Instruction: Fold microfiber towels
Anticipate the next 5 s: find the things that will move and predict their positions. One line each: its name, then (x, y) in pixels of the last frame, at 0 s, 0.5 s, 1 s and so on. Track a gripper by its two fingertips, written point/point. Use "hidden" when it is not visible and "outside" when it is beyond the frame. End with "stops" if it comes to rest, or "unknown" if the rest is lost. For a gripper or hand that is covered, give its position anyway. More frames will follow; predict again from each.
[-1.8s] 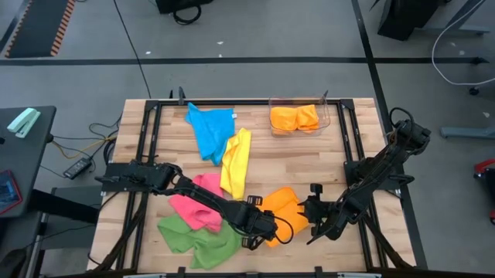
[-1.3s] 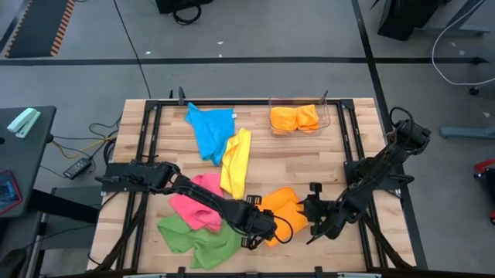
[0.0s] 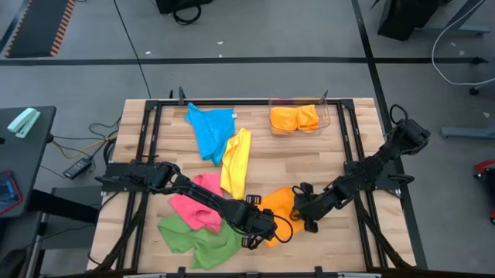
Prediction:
robot's left gripper: (258, 221)/(258, 222) (258, 221)/(258, 223) (258, 221)/(258, 222) (258, 221)/(258, 222) (256, 225)/(256, 225) (251, 217)/(250, 218) (250, 211)/(250, 212) (248, 205)/(248, 207) (249, 201)/(249, 203) (251, 204)/(250, 210) (254, 203)/(254, 208)
robot's right gripper: (293, 216)/(293, 209) (294, 215)/(293, 209) (293, 214)/(292, 208) (290, 209)/(290, 204) (289, 207)/(289, 205) (288, 201)/(288, 199) (288, 199)/(288, 197) (288, 195)/(288, 193) stops

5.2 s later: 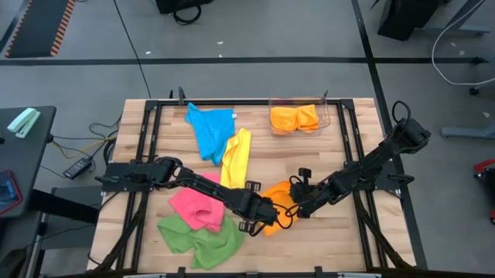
robot's left gripper: (254, 204)/(254, 205) (252, 199)/(252, 199) (251, 192)/(251, 193) (248, 192)/(248, 194) (249, 189)/(248, 197) (261, 201)/(261, 208) (253, 198)/(253, 203) (253, 205)/(253, 208) (257, 220)/(257, 222) (254, 238)/(254, 240) (256, 242)/(256, 243)
robot's right gripper: (288, 193)/(288, 192) (287, 192)/(287, 190) (287, 189)/(287, 187) (287, 188)/(287, 186) (295, 188)/(296, 181) (295, 203)/(294, 193) (294, 206)/(293, 196) (294, 213)/(293, 204) (280, 219)/(280, 211) (272, 204)/(274, 198) (279, 221)/(275, 215)

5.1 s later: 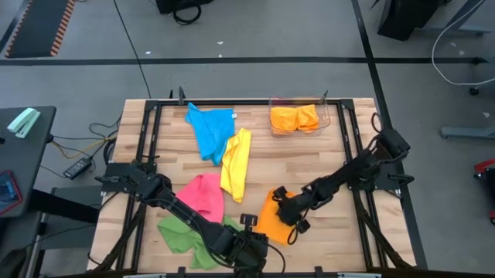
robot's left gripper: (257, 241)/(256, 242) (256, 241)/(256, 242) (257, 240)/(257, 241) (256, 240)/(256, 241) (256, 240)/(256, 241) (261, 234)/(261, 237) (261, 233)/(261, 233) (267, 234)/(266, 235) (249, 221)/(249, 222) (248, 215)/(248, 215) (257, 216)/(257, 220)
robot's right gripper: (281, 220)/(277, 215) (287, 232)/(284, 226) (279, 219)/(281, 212) (277, 221)/(276, 215) (278, 220)/(277, 213) (289, 242)/(287, 235) (291, 242)/(289, 235) (290, 244)/(288, 236) (280, 249)/(277, 240) (277, 244)/(275, 234) (280, 238)/(278, 230)

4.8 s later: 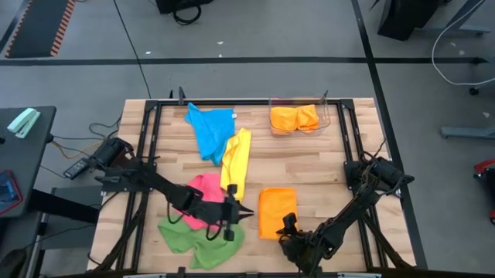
orange microfiber towel: (278, 213) (278, 214) (286, 237) (285, 232) (283, 228) (280, 224) (277, 219) (275, 213) (275, 208) stops
robot's left gripper: (254, 213)/(254, 215) (263, 225)/(262, 232) (267, 234)/(265, 241) (267, 236)/(266, 243) (265, 242)/(264, 248) (265, 242)/(264, 248) (265, 242)/(264, 247) (264, 238)/(263, 242) stops
robot's right gripper: (280, 241)/(277, 232) (281, 237)/(280, 234) (294, 260)/(294, 260) (294, 248)/(293, 247) (290, 232)/(290, 232) (287, 227)/(287, 226) (281, 221)/(281, 220) (280, 211)/(280, 210) (276, 203)/(276, 202) (275, 201)/(275, 197) (274, 196)/(275, 187)

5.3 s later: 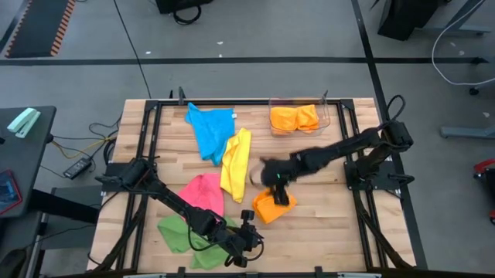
orange microfiber towel: (274, 205) (273, 203) (271, 199) (270, 194) stops
robot's left gripper: (263, 239)/(263, 242) (260, 243)/(259, 246) (261, 242)/(260, 244) (261, 241)/(260, 244) (265, 227)/(265, 231) (270, 207)/(270, 210) (273, 191)/(273, 194) (273, 190)/(273, 193) (269, 193)/(268, 194) (260, 192)/(260, 193) (260, 192)/(260, 193)
robot's right gripper: (267, 196)/(265, 187) (281, 220)/(278, 210) (275, 202)/(275, 192) (274, 195)/(276, 186) (274, 200)/(274, 190) (276, 203)/(274, 193) (276, 193)/(276, 183) (274, 184)/(275, 174) (276, 192)/(274, 182) (278, 190)/(277, 180) (275, 183)/(276, 173)

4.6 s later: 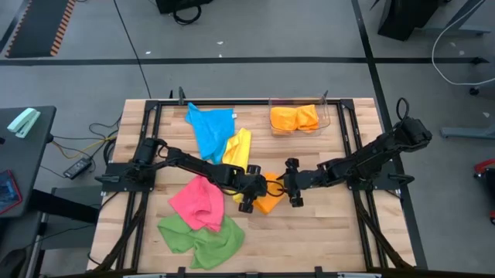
robot's left gripper: (260, 192)/(260, 193) (260, 193)/(259, 193) (260, 193)/(259, 193) (263, 193)/(263, 193) (265, 188)/(265, 189) (268, 177)/(268, 178) (267, 182)/(267, 182) (268, 182)/(268, 182) (268, 182)/(268, 183) (269, 180)/(269, 182) (272, 187)/(272, 188)
robot's right gripper: (277, 189)/(277, 179) (276, 184)/(277, 175) (277, 186)/(277, 177) (274, 184)/(274, 182) (280, 190)/(279, 188) (278, 193)/(278, 191) (275, 189)/(275, 187) (274, 181)/(274, 179) (272, 179)/(273, 178) (273, 182)/(274, 177) (274, 183)/(274, 176)

